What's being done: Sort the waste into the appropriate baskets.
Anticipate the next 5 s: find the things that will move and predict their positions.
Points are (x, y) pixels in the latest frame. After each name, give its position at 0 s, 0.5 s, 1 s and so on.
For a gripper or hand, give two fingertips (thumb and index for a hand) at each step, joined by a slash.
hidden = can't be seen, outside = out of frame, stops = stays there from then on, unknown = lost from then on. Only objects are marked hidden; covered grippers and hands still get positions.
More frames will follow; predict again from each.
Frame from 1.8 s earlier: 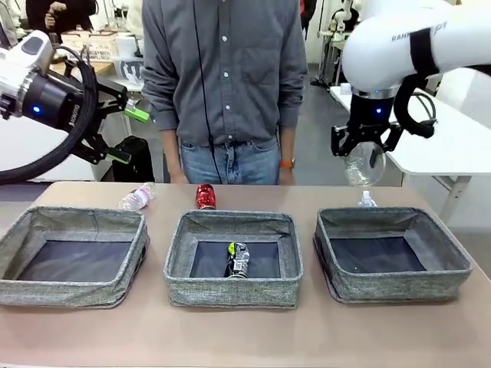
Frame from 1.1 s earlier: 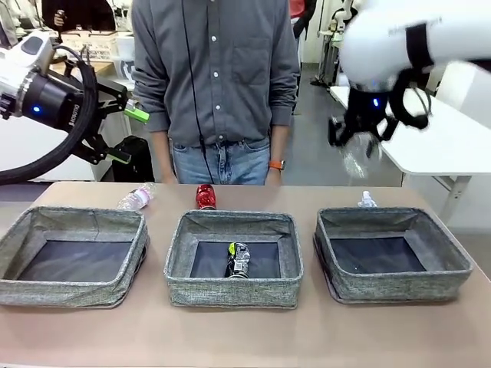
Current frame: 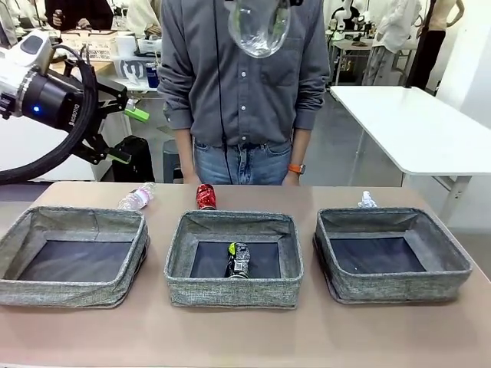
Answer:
clear plastic cup: (259, 22) (234, 41) (235, 39) (236, 38) (237, 37) (237, 37) (224, 47) (161, 100) (98, 152) (76, 177) (80, 211)
hand on the left: (200, 190)/(195, 201) (202, 190)/(196, 201) (201, 190)/(196, 201) (200, 190)/(195, 201) (187, 187)/(178, 199) (157, 180)/(137, 195) (133, 175)/(104, 191) stops
robot's left gripper: (146, 120)/(129, 157) (146, 120)/(129, 157) (146, 120)/(129, 157) (146, 120)/(129, 157) (146, 120)/(129, 157) (146, 120)/(129, 157) (146, 120)/(129, 157) (116, 134)/(97, 168) outside outside outside
robot's right gripper: (268, 39)/(236, 35) (247, 59)/(215, 56) (249, 55)/(217, 52) (249, 55)/(217, 52) (249, 55)/(217, 52) (249, 55)/(217, 52) (249, 55)/(217, 52) (221, 72)/(192, 72) (111, 138)/(83, 141) (83, 177)/(52, 179) (87, 214)/(58, 221)

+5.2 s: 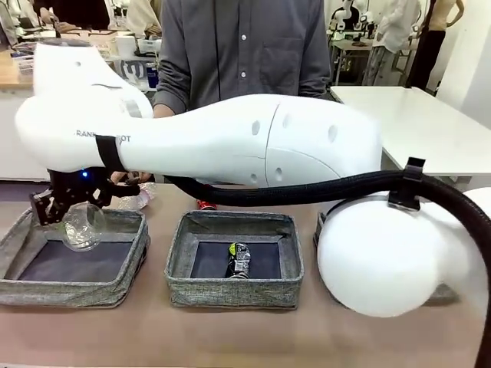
clear plastic cup: (83, 226) (81, 222) (88, 257) (76, 262) stops
hand on the left: (134, 177)/(106, 193) (134, 177)/(106, 193) (135, 177)/(106, 193) (147, 175)/(124, 189) (192, 174)/(186, 181) (182, 190)/(177, 201) (178, 190)/(174, 201) (184, 191)/(178, 201) (198, 190)/(193, 201) (201, 190)/(195, 200) (202, 188)/(196, 198)
hand on the right: outside outside outside outside (269, 192)/(273, 203) (261, 191)/(265, 202) (260, 191)/(265, 202) (267, 192)/(271, 202) (278, 192)/(283, 202) stops
robot's left gripper: outside outside outside outside outside outside outside (95, 130)/(90, 165) (106, 126)/(107, 162) stops
robot's right gripper: (90, 220)/(62, 228) (88, 214)/(57, 223) (94, 208)/(50, 221) (100, 203)/(57, 215) (138, 156)/(96, 162) (148, 173)/(104, 179) (148, 161)/(104, 163) (242, 150)/(202, 133) (318, 199)/(312, 164) (323, 195)/(324, 157) (322, 197)/(323, 159)

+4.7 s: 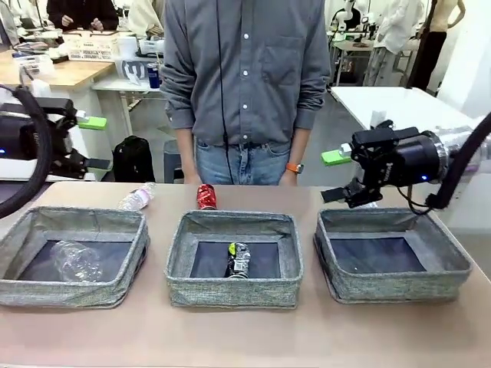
plastic bottle with blue cap: (136, 199) (136, 199) (136, 199) (136, 199) (136, 199) (136, 199) (136, 199) (136, 199) (136, 199) (138, 200) (147, 201)
hand on the left: (202, 189)/(196, 200) (203, 187)/(196, 197) (204, 184)/(196, 195) (175, 162)/(157, 178) (168, 160)/(148, 179) (168, 160)/(148, 180) (168, 160)/(148, 180) (168, 160)/(148, 181) (169, 160)/(149, 181) stops
robot's left gripper: (103, 127)/(108, 163) (102, 126)/(108, 163) (102, 126)/(108, 163) (102, 126)/(108, 163) (108, 139)/(106, 170) (118, 189)/(92, 188) (117, 193)/(88, 187) (124, 181)/(99, 171) (138, 177)/(115, 168) (140, 197)/(119, 188) (148, 216)/(128, 207)

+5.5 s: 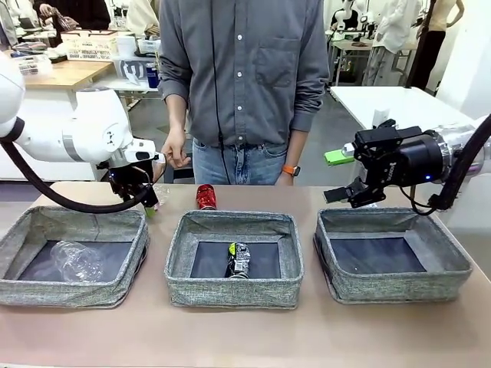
plastic bottle with blue cap: (147, 201) (147, 201) (144, 199) (128, 182) (108, 185) (88, 194) (152, 154) (216, 106) (213, 82) (221, 76) (219, 66)
hand on the left: (173, 161)/(153, 182) (173, 162)/(153, 182) (171, 161)/(151, 182) (185, 164)/(179, 175) (184, 175)/(181, 184) (178, 187)/(173, 197) (181, 190)/(176, 200) (189, 191)/(183, 201) (202, 190)/(196, 201) stops
hand on the right: (275, 193)/(280, 204) (275, 193)/(280, 204) (275, 193)/(280, 204) (274, 194)/(278, 205) (268, 193)/(273, 203) (261, 191)/(266, 202) (264, 191)/(268, 202) (270, 191)/(274, 202) (280, 191)/(284, 202) stops
robot's left gripper: (147, 216)/(131, 209) (148, 216)/(135, 210) (143, 213)/(138, 210) (131, 201)/(126, 198) (97, 189)/(91, 186) (86, 208)/(80, 206) (185, 169)/(177, 171) (218, 115)/(207, 116) (225, 94)/(214, 95) (230, 94)/(218, 94) (227, 75)/(214, 75)

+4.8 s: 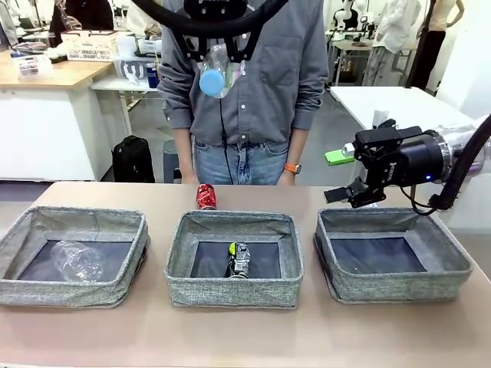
plastic bottle with blue cap: (219, 70) (218, 60) (218, 60) (218, 60) (218, 60) (218, 61) (217, 62) (184, 94) (117, 167) (92, 210) (94, 219)
hand on the left: (199, 190)/(194, 201) (196, 190)/(190, 201) (196, 190)/(191, 201) (197, 190)/(192, 201) (188, 189)/(180, 201) (166, 188)/(151, 201) (144, 186)/(122, 201) (131, 185)/(104, 201) stops
robot's left gripper: (228, 84)/(216, 84) (227, 76)/(215, 75) (227, 76)/(215, 75) (227, 76)/(215, 75) (227, 76)/(215, 75) (227, 76)/(215, 75) (227, 76)/(215, 75) (196, 96)/(184, 95) (123, 190)/(112, 190) (109, 211)/(97, 212) (103, 224)/(93, 225)

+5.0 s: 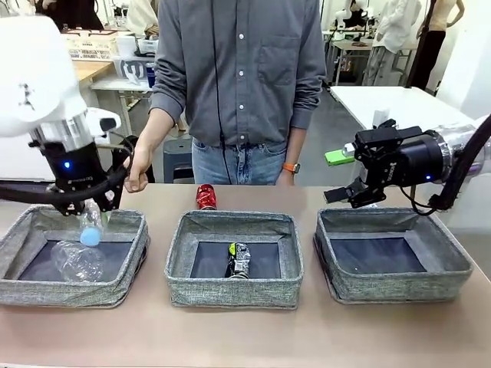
clear plastic cup: (78, 262) (78, 262) (68, 263) (58, 263) stops
plastic bottle with blue cap: (94, 219) (92, 228) (96, 242) (100, 255) stops
hand on the left: (132, 186)/(104, 201) (110, 186)/(107, 201) (111, 185)/(108, 200) (140, 178)/(137, 192) (193, 172)/(190, 180) (182, 190)/(177, 201) (177, 190)/(172, 201) (187, 191)/(182, 201) (194, 191)/(189, 202) stops
hand on the right: (276, 192)/(281, 202) (276, 192)/(281, 202) (276, 192)/(280, 202) (274, 192)/(278, 202) (269, 191)/(273, 202) (260, 190)/(265, 200) (260, 190)/(264, 201) (268, 191)/(273, 202) (296, 174)/(308, 180) (323, 159)/(343, 164) (333, 169)/(351, 182)
robot's left gripper: (103, 224)/(93, 225) (104, 233)/(90, 234) (113, 229)/(76, 231) (117, 227)/(71, 229) (141, 194)/(103, 209) (77, 118)/(77, 161) (73, 109)/(79, 153) stops
robot's right gripper: (324, 197)/(325, 160) (324, 197)/(325, 160) (324, 197)/(325, 160) (324, 197)/(325, 160) (324, 197)/(325, 160) (324, 197)/(325, 160) (324, 197)/(325, 160) (324, 197)/(325, 160) (324, 197)/(325, 160) (324, 197)/(325, 160) (337, 211)/(318, 195)

